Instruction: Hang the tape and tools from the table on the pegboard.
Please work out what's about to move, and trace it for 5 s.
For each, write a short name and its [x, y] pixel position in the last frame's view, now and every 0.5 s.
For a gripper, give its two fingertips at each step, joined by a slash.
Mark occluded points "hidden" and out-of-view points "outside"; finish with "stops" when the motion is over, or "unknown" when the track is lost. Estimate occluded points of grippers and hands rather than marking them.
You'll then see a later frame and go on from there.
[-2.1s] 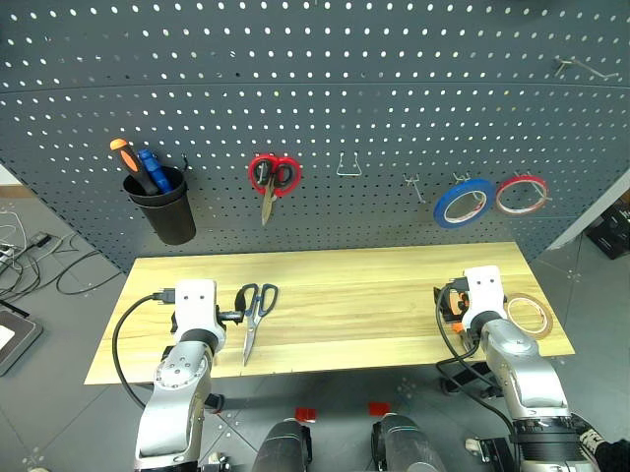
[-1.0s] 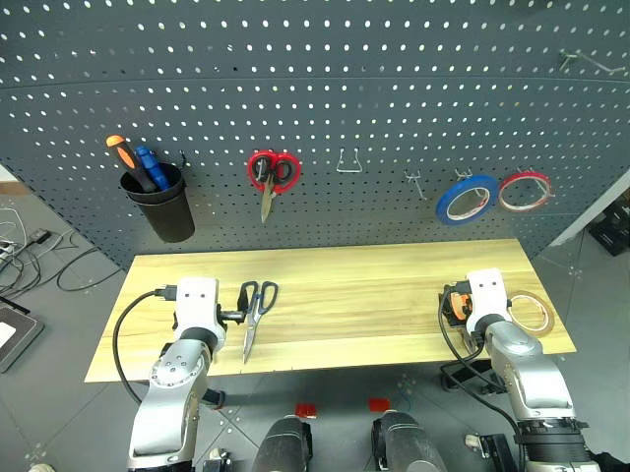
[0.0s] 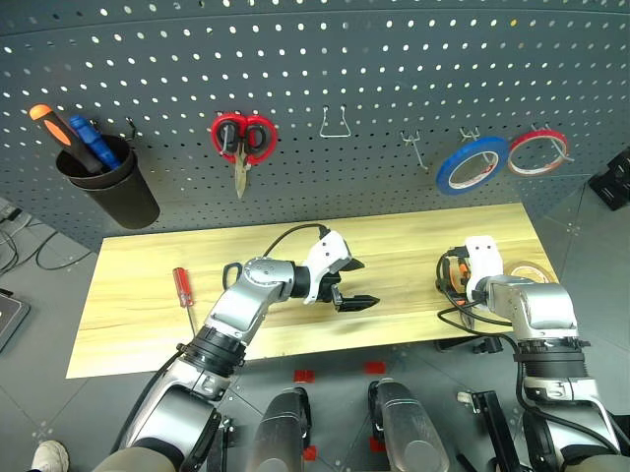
yellow tape roll: [530, 282] [534, 276] [534, 274] [535, 275] [537, 275] [535, 272] [527, 266] [522, 260] [524, 260] [505, 254] [458, 236]
orange and black pliers: [461, 294] [465, 289] [465, 287] [465, 287] [468, 284] [468, 280] [463, 277] [460, 273] [462, 273] [459, 277] [460, 298]
blue-handled scissors: [240, 298] [236, 293] [235, 292] [236, 292] [237, 290] [234, 289] [229, 290] [225, 290] [227, 289] [228, 294] [243, 306]
red-handled screwdriver: [186, 301] [182, 297] [180, 295] [181, 295] [181, 293] [178, 294] [172, 299] [166, 300] [168, 299] [170, 304] [189, 309]
left gripper: [365, 265]/[380, 300] [374, 264]/[388, 299] [375, 263]/[386, 298] [374, 256]/[385, 291] [385, 247]/[396, 285] [411, 239]/[421, 279] [443, 248]/[450, 291] [445, 243]/[452, 286] [435, 238]/[443, 280] [398, 223]/[414, 263] [333, 223]/[365, 255]
right gripper: [440, 273]/[495, 269] [444, 269]/[499, 265] [444, 265]/[499, 262] [444, 266]/[499, 262] [455, 265]/[512, 261] [484, 263]/[538, 259] [496, 276]/[544, 271] [491, 265]/[536, 263] [496, 262]/[526, 260] [481, 267]/[492, 262] [437, 262]/[443, 254]

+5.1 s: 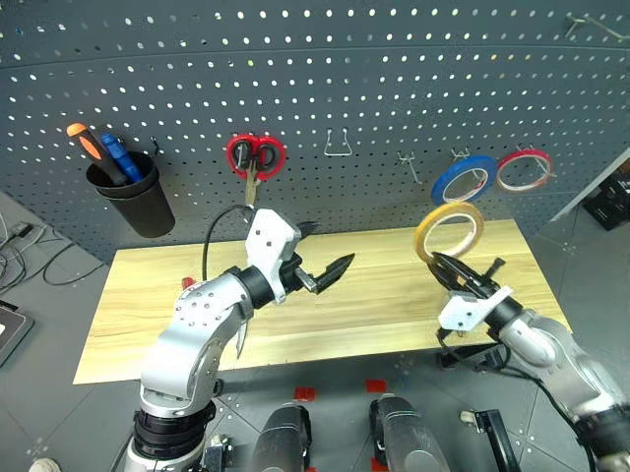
yellow tape roll: [449, 232] [430, 213] [414, 204] [405, 200] [403, 197] [402, 187] [402, 177] [403, 173] stops
orange and black pliers: [461, 302] [462, 304] [461, 305] [460, 305] [459, 304] [457, 296] [457, 288] [457, 285] [455, 281] [441, 274] [405, 226]
blue-handled scissors: [246, 309] [246, 311] [245, 313] [244, 314] [244, 314] [238, 311] [234, 306] [233, 302] [232, 301] [231, 300] [241, 300]
red-handled screwdriver: [193, 310] [193, 313] [192, 315] [192, 316] [192, 316] [185, 315] [179, 313] [177, 310] [175, 310] [176, 308] [187, 304]
left gripper: [320, 223]/[355, 254] [320, 214]/[357, 245] [327, 209]/[363, 239] [328, 215]/[363, 246] [329, 246]/[357, 282] [335, 258]/[352, 301] [337, 256]/[349, 300] [337, 256]/[348, 300] [337, 254]/[350, 297] [328, 254]/[350, 296] [290, 260]/[328, 295]
right gripper: [428, 262]/[433, 253] [412, 244]/[417, 234] [401, 236]/[405, 226] [397, 247]/[407, 226] [414, 266]/[446, 243] [431, 263]/[475, 256] [441, 269]/[479, 265] [444, 270]/[473, 267] [444, 267]/[469, 265] [427, 267]/[452, 258] [387, 225]/[417, 206]

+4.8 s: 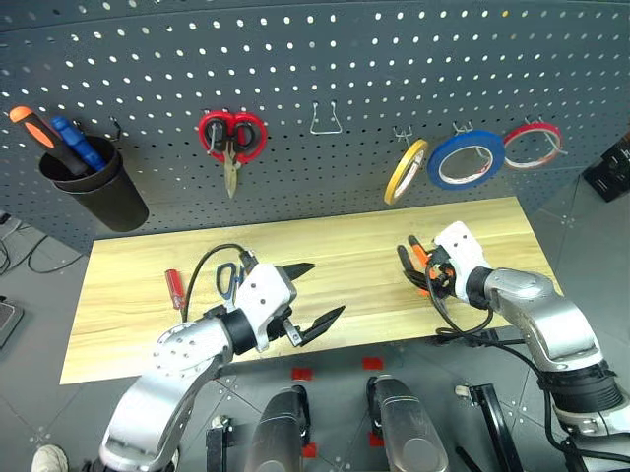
yellow tape roll: [406, 172] hidden hidden [420, 199] hidden [422, 199] [421, 198] [418, 196] [422, 187] [428, 172] [428, 162]
orange and black pliers: [422, 270] [379, 160] [374, 129] [368, 98] [362, 111] [358, 127] [357, 134] [354, 138] [354, 127] [355, 103] [350, 90]
blue-handled scissors: [232, 298] [255, 302] [255, 305] [255, 309] [256, 308] [257, 308] [256, 307] [254, 306] [252, 300] [246, 288] [241, 284]
red-handled screwdriver: [179, 305] [199, 302] [202, 309] [205, 316] [205, 315] [206, 315] [205, 314] [204, 313] hidden [192, 291] [186, 288]
left gripper: [315, 265]/[345, 306] [252, 253]/[301, 278] [249, 224]/[299, 249] [245, 196]/[296, 219] [243, 204]/[292, 228] [240, 207]/[289, 230] [242, 207]/[291, 231] [245, 207]/[293, 232] [219, 275]/[273, 276] [200, 317]/[260, 314] [200, 309]/[251, 308]
right gripper: [405, 271]/[431, 254] [360, 156]/[397, 136] [353, 122]/[392, 105] [346, 88]/[388, 74] [339, 99]/[382, 83] [337, 103]/[383, 87] [347, 112]/[395, 92] [364, 147]/[409, 116] [358, 292]/[371, 239] [363, 329]/[363, 276] [354, 329]/[354, 277]

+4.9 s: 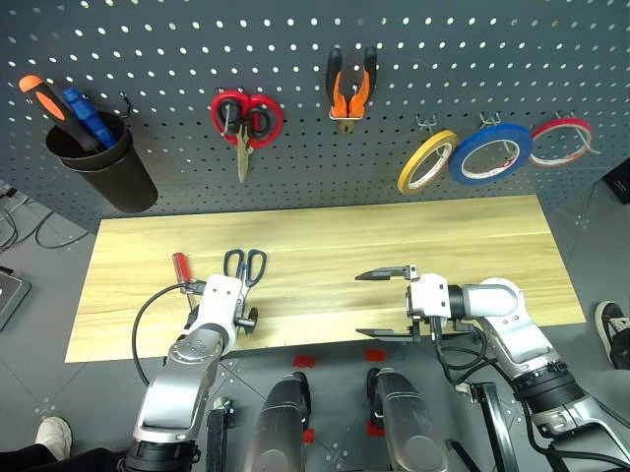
yellow tape roll: [427, 162] [431, 160] [432, 159] [434, 158] [434, 158] [431, 158] [432, 158] [427, 170] [423, 180] [421, 184] [419, 188]
orange and black pliers: [349, 90] [352, 86] [352, 85] [354, 84] [353, 83] [350, 83] [352, 83] [353, 101] [353, 116] [352, 122] [351, 127]
blue-handled scissors: [241, 285] [243, 281] [243, 276] [245, 273] [249, 275] [254, 279] [263, 264] [276, 220] [267, 187] [260, 177] [255, 178]
left gripper: [196, 311]/[254, 309] [215, 304]/[238, 305] [222, 299]/[234, 301] [233, 282]/[247, 285] [239, 282]/[250, 284] [241, 293]/[249, 295] [251, 281]/[258, 283] [261, 231]/[269, 234] [250, 198]/[259, 201] [245, 189]/[254, 192] [243, 192]/[252, 195]
right gripper: [355, 330]/[354, 278] [350, 323]/[352, 272] [349, 317]/[352, 267] [348, 312]/[351, 263] [345, 309]/[349, 261] [344, 307]/[349, 259] [352, 290]/[360, 240] [349, 251]/[368, 205] [349, 234]/[371, 188] [352, 233]/[374, 187] [354, 233]/[377, 188]

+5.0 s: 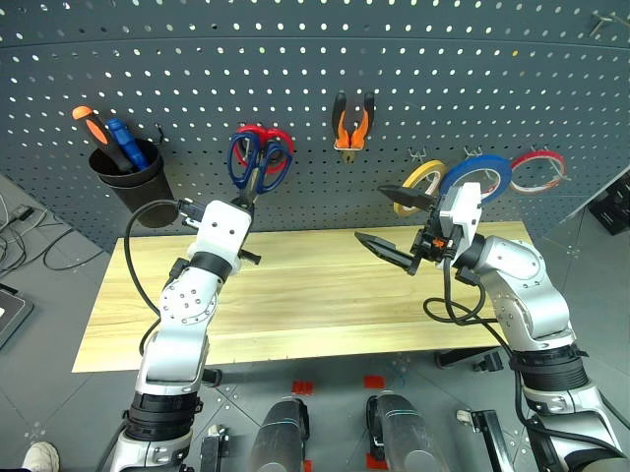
yellow tape roll: [419, 188] [417, 190] [417, 191] [422, 182] [429, 167] [434, 157] [434, 156] [436, 159] [432, 175] [428, 190] [426, 191]
orange and black pliers: [351, 127] [350, 129] [350, 132] [353, 119] [356, 95] [357, 81] [357, 80] [360, 84] [361, 105] [361, 129] [361, 130]
blue-handled scissors: [255, 178] [254, 184] [260, 182] [257, 170] [250, 151] [251, 141] [246, 142] [250, 144] [260, 158] [271, 173] [269, 173]
red-handled screwdriver: hidden hidden hidden [193, 295] [189, 289] [185, 284] [187, 285] [202, 275] [179, 203] [129, 96] [110, 54]
left gripper: [243, 192]/[252, 195] [219, 211]/[261, 215] [194, 250]/[250, 250] [161, 276]/[222, 273] [147, 280]/[206, 277] [157, 269]/[202, 267] [177, 268]/[195, 267] [199, 258]/[212, 260] [174, 192]/[188, 194] [122, 96]/[138, 98] [102, 61]/[120, 62]
right gripper: [354, 233]/[377, 188] [355, 243]/[376, 198] [346, 271]/[362, 221] [326, 299]/[332, 246] [306, 303]/[308, 247] [294, 291]/[299, 236] [291, 284]/[296, 232] [309, 264]/[319, 216] [311, 225]/[330, 184] [306, 187]/[333, 150] [303, 185]/[331, 151]

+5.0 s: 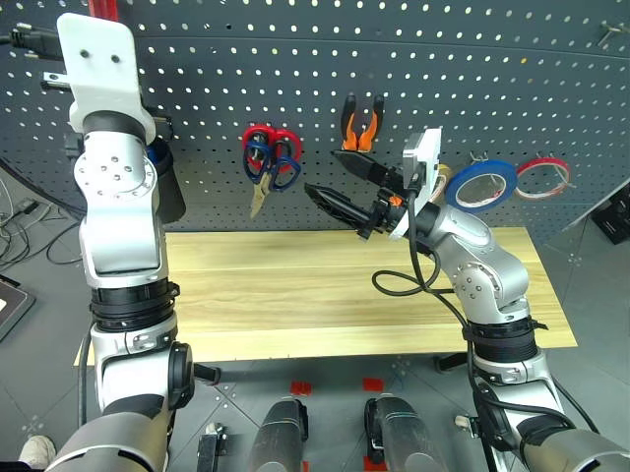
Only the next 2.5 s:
yellow tape roll: [426, 191] [423, 192] [420, 193] [417, 194] [418, 198] [418, 203]
orange and black pliers: [361, 130] [358, 132] [356, 134] [353, 136] [355, 141] [356, 147]
blue-handled scissors: [269, 173] [268, 175] [267, 177] [269, 180] [270, 184] [272, 189]
red-handled screwdriver: [110, 54] [126, 90] [143, 126] [156, 157] [163, 162] [170, 166]
left gripper: [102, 61]/[120, 62] [115, 88]/[137, 88] [128, 116]/[153, 115] [116, 144]/[192, 142] [162, 211]/[230, 209] [209, 278]/[269, 277]
right gripper: [303, 185]/[331, 151] [307, 189]/[335, 155] [312, 193]/[339, 159] [325, 203]/[350, 169] [364, 231]/[406, 211] [404, 259]/[461, 253]

